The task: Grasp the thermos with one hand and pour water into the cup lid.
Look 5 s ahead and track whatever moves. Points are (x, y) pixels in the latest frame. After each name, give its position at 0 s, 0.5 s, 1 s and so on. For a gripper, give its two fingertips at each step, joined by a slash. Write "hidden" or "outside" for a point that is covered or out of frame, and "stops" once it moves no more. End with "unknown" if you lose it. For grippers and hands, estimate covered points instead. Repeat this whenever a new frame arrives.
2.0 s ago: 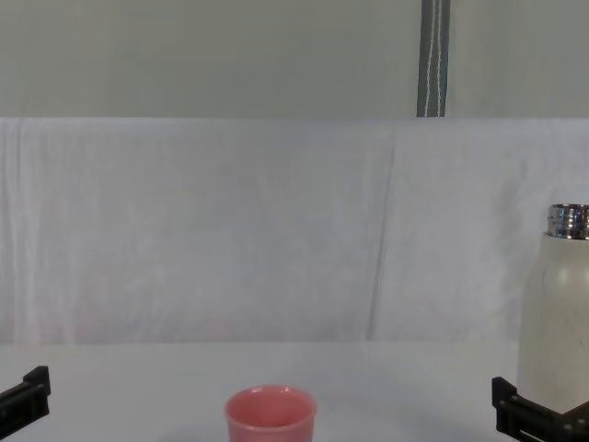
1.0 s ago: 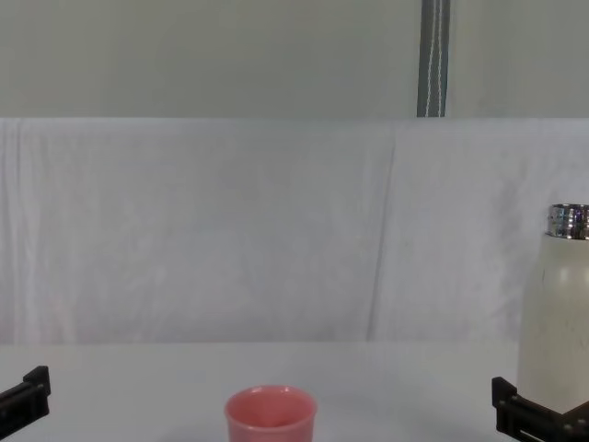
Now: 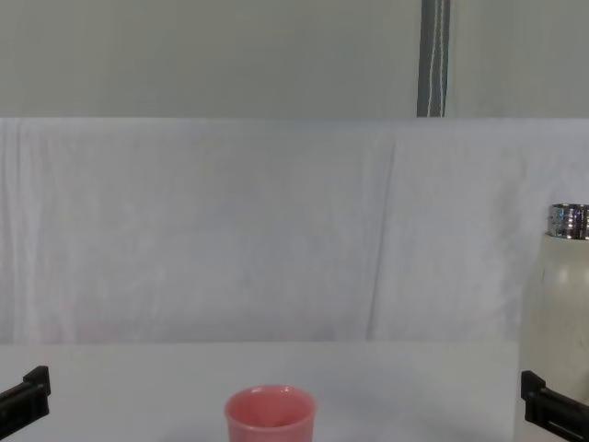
cream thermos bottle: (566, 344) (565, 344) (563, 344) (559, 343) (556, 342) (554, 340) (552, 339) (549, 337) (546, 336) (562, 310) (579, 283)
robot's right gripper: (524, 371)/outside (538, 363)/outside (530, 361)/outside (518, 359)/outside (514, 352)/outside (510, 349)/outside (503, 346)/(580, 340) (495, 346)/(571, 339) (497, 346)/(569, 340) (516, 330)/outside (576, 302)/outside

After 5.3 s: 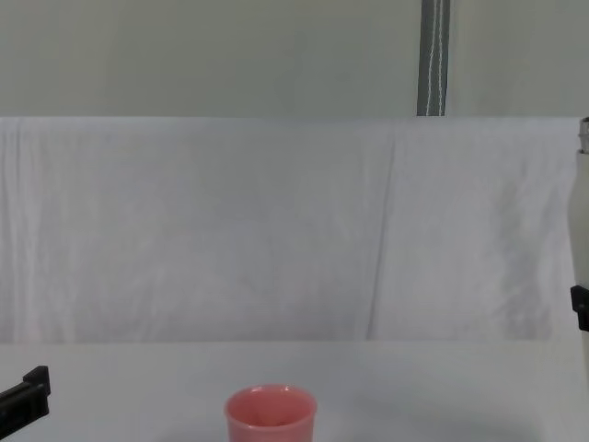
cream thermos bottle: (587, 267) (562, 262) (516, 261) (512, 270) (488, 296) (453, 320) (418, 344) (421, 352) (420, 350) (423, 345) (426, 339)
robot's right gripper: (574, 285)/outside (516, 278)/outside (471, 283)/(537, 237) (473, 295)/(533, 236) (454, 328)/(504, 256) (429, 348)/(466, 268) (399, 378)/(425, 293) (407, 390)/(426, 305) (407, 384)/(422, 300) (414, 377)/(425, 293) (416, 371)/(425, 287)

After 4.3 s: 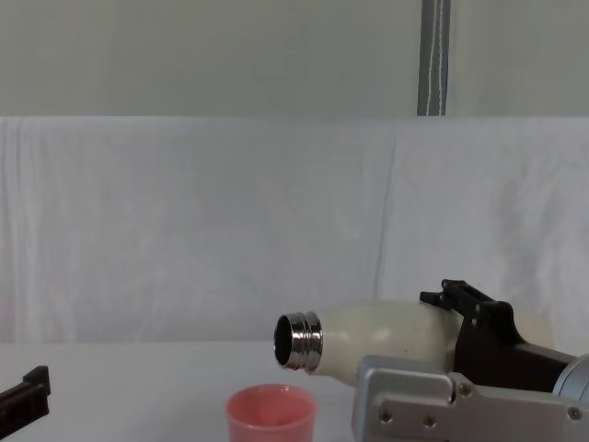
cream thermos bottle: (421, 348) (426, 342) (426, 334) (427, 327) (428, 320) (429, 314) (430, 311) (430, 311) (428, 312) (426, 306) (447, 280)
robot's right gripper: (412, 381)/(423, 296) (416, 373)/(426, 289) (417, 366)/(426, 283) (419, 357)/(428, 274) (421, 351)/(429, 268) (421, 345)/(430, 263) (422, 342)/(430, 260) (422, 343)/(430, 261) (416, 347)/(430, 264) (402, 344)/(432, 263) (409, 309)/(465, 247)

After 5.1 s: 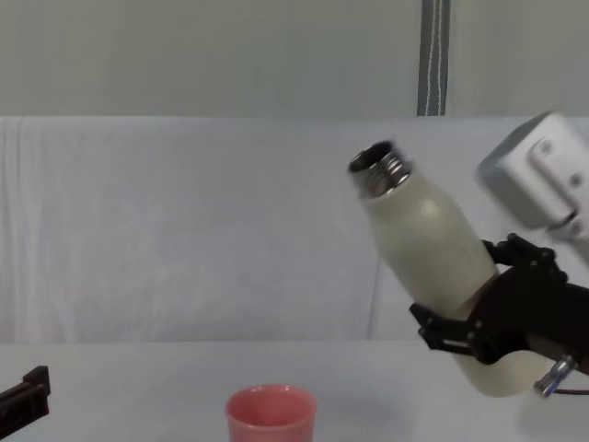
cream thermos bottle: (451, 275) (491, 262) (528, 294) (532, 311) (533, 328) (536, 337) (537, 339) stops
robot's right gripper: (413, 302)/(472, 246) (445, 275)/(514, 250) (482, 296)/(552, 287) (488, 319)/(556, 317) (487, 334)/(554, 331) (490, 344)/(558, 340) stops

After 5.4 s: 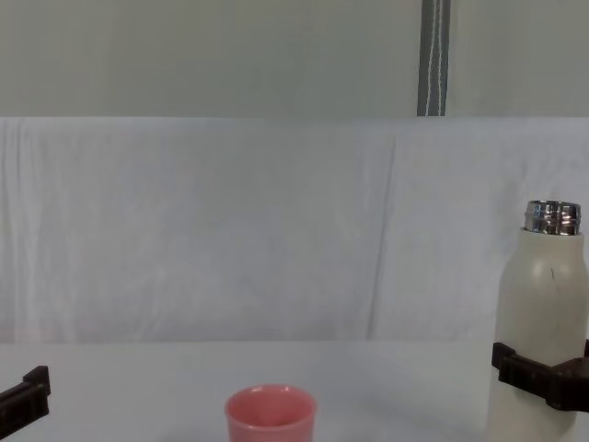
robot's right gripper: (494, 343)/(566, 339) (497, 346)/(570, 341) (501, 352)/(575, 347) (515, 352)/outside (530, 367)/outside (501, 405)/(583, 390) (468, 420)/(549, 403) stops

